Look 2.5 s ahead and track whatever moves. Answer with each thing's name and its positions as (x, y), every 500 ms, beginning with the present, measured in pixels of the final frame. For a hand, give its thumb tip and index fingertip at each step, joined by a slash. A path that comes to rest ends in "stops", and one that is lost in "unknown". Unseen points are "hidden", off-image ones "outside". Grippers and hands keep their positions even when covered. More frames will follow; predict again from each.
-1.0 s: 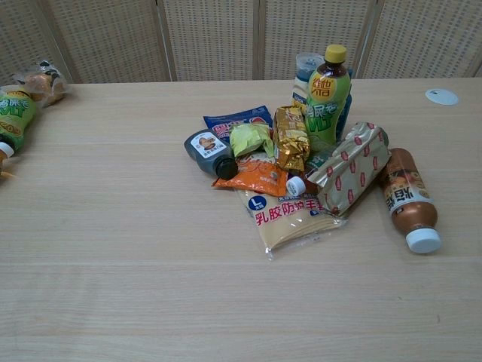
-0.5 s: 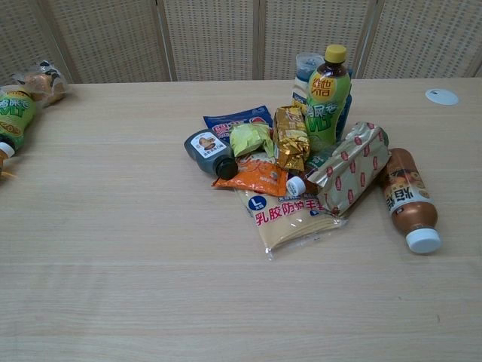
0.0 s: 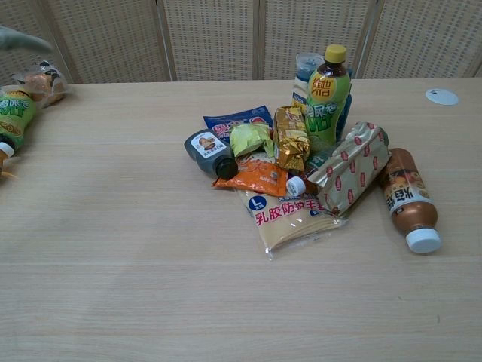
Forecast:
dark squeeze bottle with black cap: (211, 154) (211, 154) (211, 154) (210, 155) (208, 150) (209, 114)
crumpled light green packet: (251, 140) (251, 140) (251, 140) (251, 141) (251, 146) (252, 150)
five-fingered robot hand: (0, 121)/(53, 49) (134, 158)/(189, 87) (183, 176)/(230, 121) (195, 183)/(238, 131) (204, 172)/(236, 133) (213, 141)/(228, 112)

